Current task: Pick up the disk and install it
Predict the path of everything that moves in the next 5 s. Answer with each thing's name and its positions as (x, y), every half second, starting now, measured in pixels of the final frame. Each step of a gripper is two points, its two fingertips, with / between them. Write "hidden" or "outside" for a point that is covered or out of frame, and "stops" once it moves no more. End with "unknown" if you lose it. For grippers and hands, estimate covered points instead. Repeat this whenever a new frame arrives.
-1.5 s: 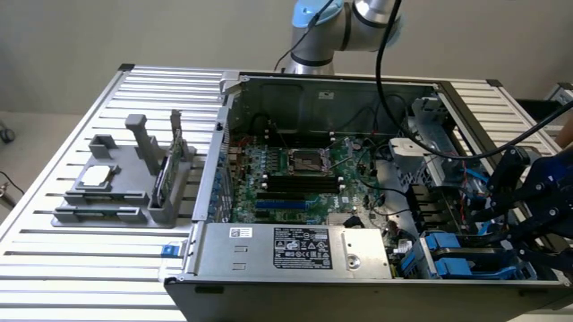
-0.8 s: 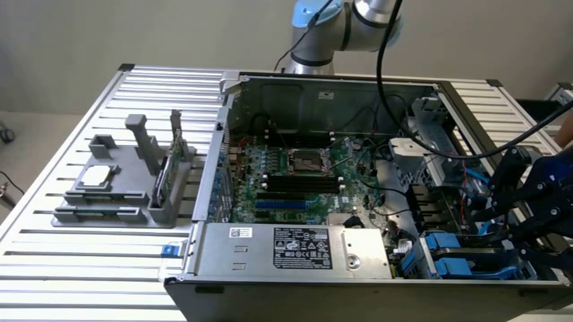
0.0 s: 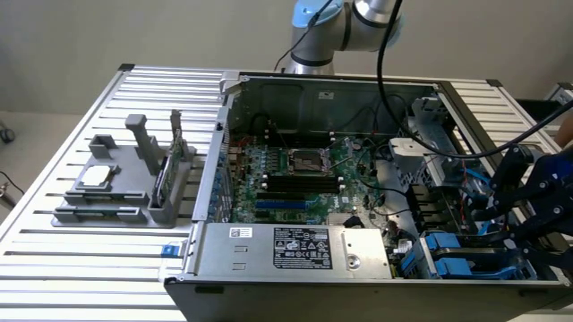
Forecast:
gripper: (487, 242)/(479, 221) (489, 242)/(480, 221) (489, 243)/(481, 222) (490, 243)/(481, 222) (488, 239)/(483, 226) (487, 235)/(484, 230) (486, 235)/(484, 229) (485, 234)/(483, 229) (485, 236)/(482, 230) (480, 237)/(478, 232) (476, 233)/(474, 228)

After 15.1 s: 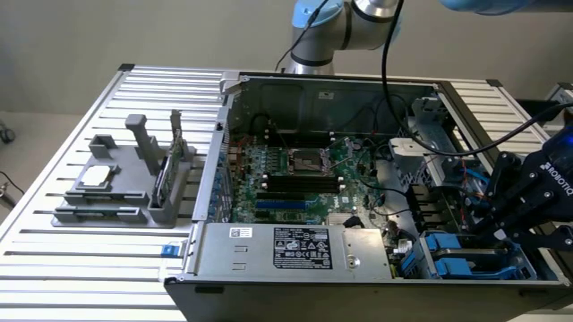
gripper: (478, 241)/(475, 236) (478, 242)/(475, 236) (482, 241)/(477, 230) (489, 235)/(483, 224) (492, 232)/(486, 221) (500, 224)/(494, 213) (502, 223)/(495, 211) (503, 219)/(497, 208) (499, 217)/(492, 206) (489, 215)/(483, 204) (479, 213)/(473, 202)

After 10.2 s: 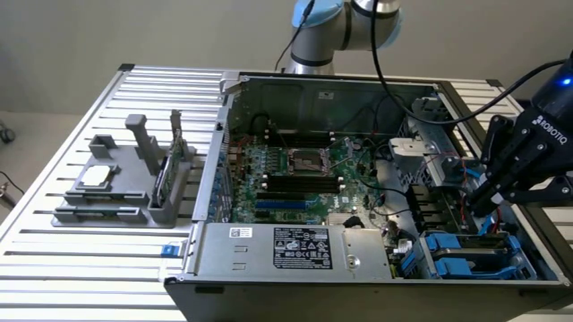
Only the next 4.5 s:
gripper: (476, 212)/(473, 207) (473, 212)/(470, 208) (471, 212)/(468, 208) (472, 215)/(469, 211) (475, 222)/(472, 218) (478, 226)/(476, 222) (478, 232)/(476, 227) (475, 232)/(473, 228) stops

